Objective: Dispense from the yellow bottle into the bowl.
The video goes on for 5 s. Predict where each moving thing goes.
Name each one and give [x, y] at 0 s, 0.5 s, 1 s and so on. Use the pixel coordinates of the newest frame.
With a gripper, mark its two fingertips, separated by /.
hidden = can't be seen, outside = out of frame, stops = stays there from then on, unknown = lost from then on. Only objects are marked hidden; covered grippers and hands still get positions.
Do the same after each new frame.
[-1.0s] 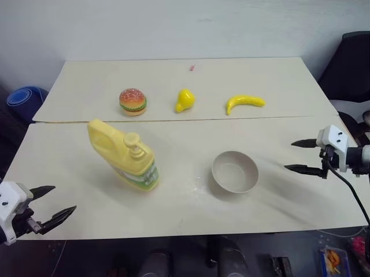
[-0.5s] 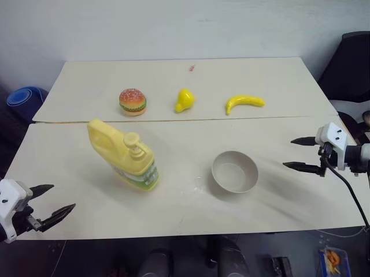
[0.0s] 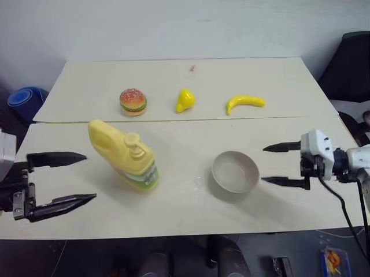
beige bowl: [235, 172] [235, 172] [235, 172] [233, 172] [203, 162] [175, 167] [168, 175] [162, 177] [159, 176] [178, 170] [209, 159]
left gripper: [87, 158]/[97, 195] [133, 193]/[127, 241] [137, 185]/[130, 231] [138, 166]/[136, 210] [119, 120]/[120, 151] [129, 133]/[128, 142] [129, 141]/[129, 144] [129, 144]/[128, 147] [132, 142]/[131, 146] [124, 133]/[124, 147] [107, 121]/[110, 154]
right gripper: [262, 149]/[261, 178] [230, 182]/[230, 202] [225, 186]/[225, 196] [227, 189]/[225, 193] [209, 184]/[210, 190] [189, 191]/[192, 195] [187, 200]/[191, 203] [182, 201]/[187, 204] [180, 201]/[184, 203] [192, 192]/[195, 195] [212, 176]/[214, 182]

